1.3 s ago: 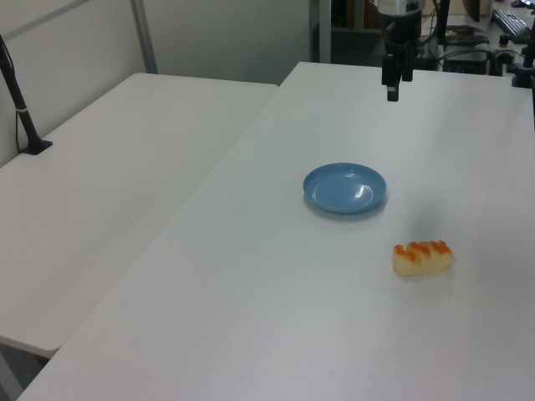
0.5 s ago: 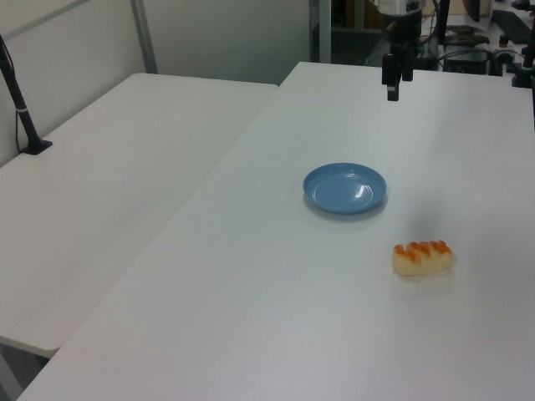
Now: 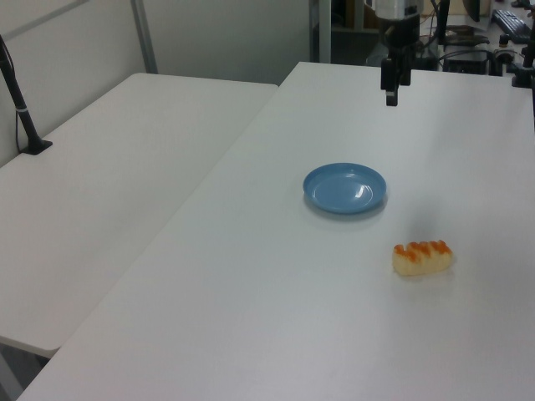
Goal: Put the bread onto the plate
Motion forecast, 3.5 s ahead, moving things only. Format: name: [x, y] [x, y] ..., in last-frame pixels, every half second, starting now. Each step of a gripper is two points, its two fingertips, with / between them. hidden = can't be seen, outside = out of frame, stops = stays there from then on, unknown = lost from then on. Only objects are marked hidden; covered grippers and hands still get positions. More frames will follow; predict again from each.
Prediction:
bread with orange topping: [422, 258] [422, 258] [422, 258] [422, 258] [421, 258] [406, 214] [376, 144] [351, 173]
gripper: [404, 85]/[392, 104] [395, 126]/[392, 150] [402, 193]/[409, 223] [418, 229]/[432, 258] [423, 245]/[431, 260] [414, 221]/[417, 225] [381, 131]/[381, 134] [356, 170]/[355, 175]

